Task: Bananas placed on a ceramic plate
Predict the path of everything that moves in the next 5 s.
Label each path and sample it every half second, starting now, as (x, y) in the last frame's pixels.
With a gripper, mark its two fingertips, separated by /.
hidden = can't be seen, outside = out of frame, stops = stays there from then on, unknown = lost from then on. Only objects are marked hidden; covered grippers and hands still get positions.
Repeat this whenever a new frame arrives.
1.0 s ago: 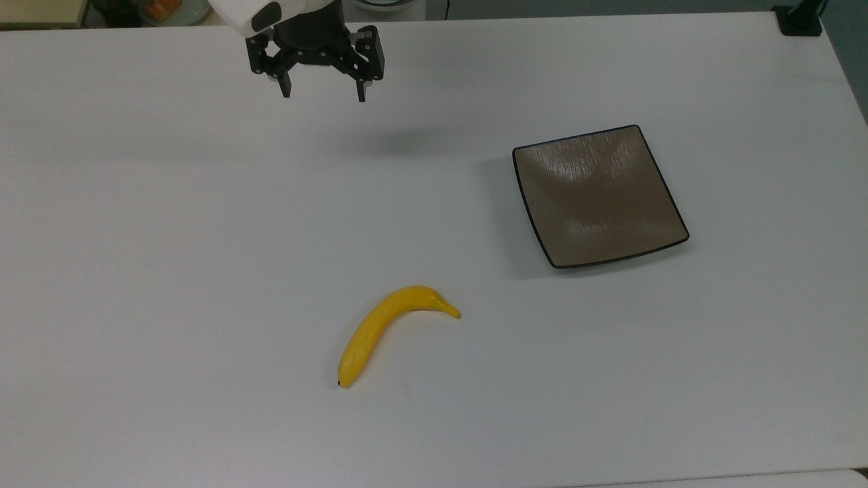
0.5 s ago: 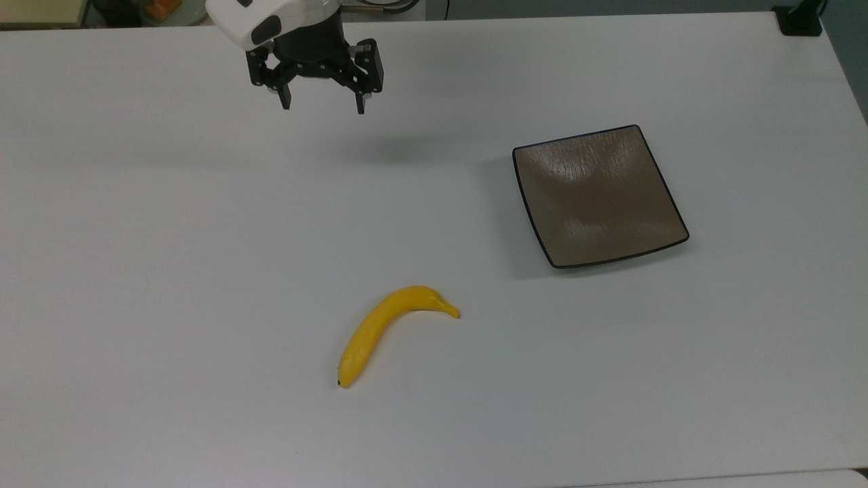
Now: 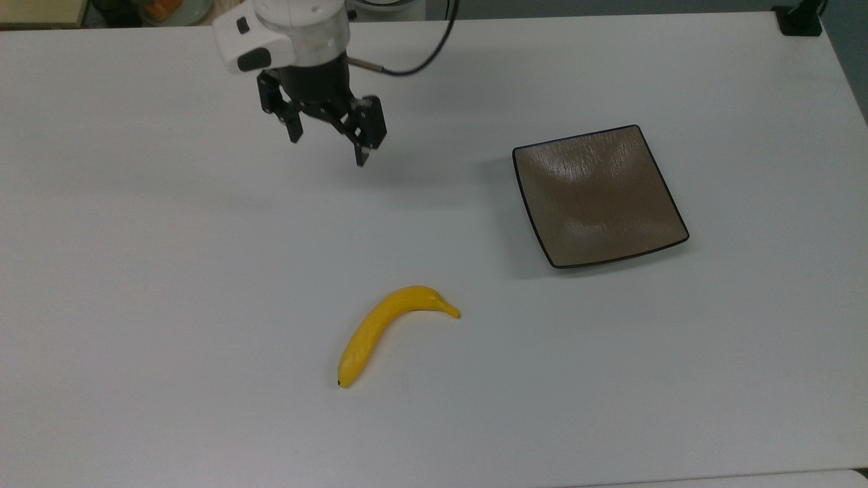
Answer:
yellow banana: (388, 323) (388, 323) (388, 323) (388, 323) (391, 327) (384, 330) (377, 303) (414, 244) (507, 202) (566, 199) (592, 193)
gripper: (301, 143)/(361, 164) (333, 214)/(377, 251) (358, 266)/(395, 308) (371, 300)/(407, 341) (381, 317)/(401, 340) (379, 325)/(391, 339) (367, 293)/(382, 307) (396, 236)/(413, 249) (486, 192)/(505, 202) (556, 164)/(580, 174) (544, 150)/(604, 173)

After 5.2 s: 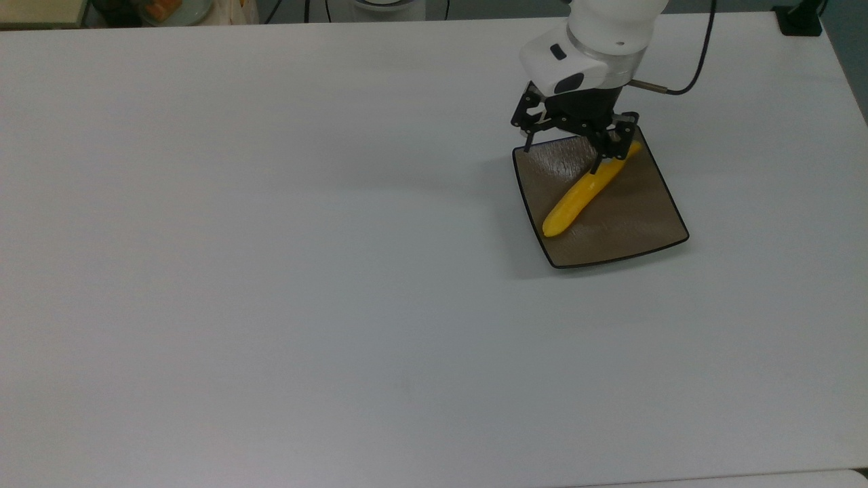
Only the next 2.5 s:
gripper: (532, 149)/(593, 168) (438, 147)/(500, 151) (364, 105)/(432, 105) (305, 67)/(375, 68) (297, 69)/(367, 71) (299, 73)/(369, 74)

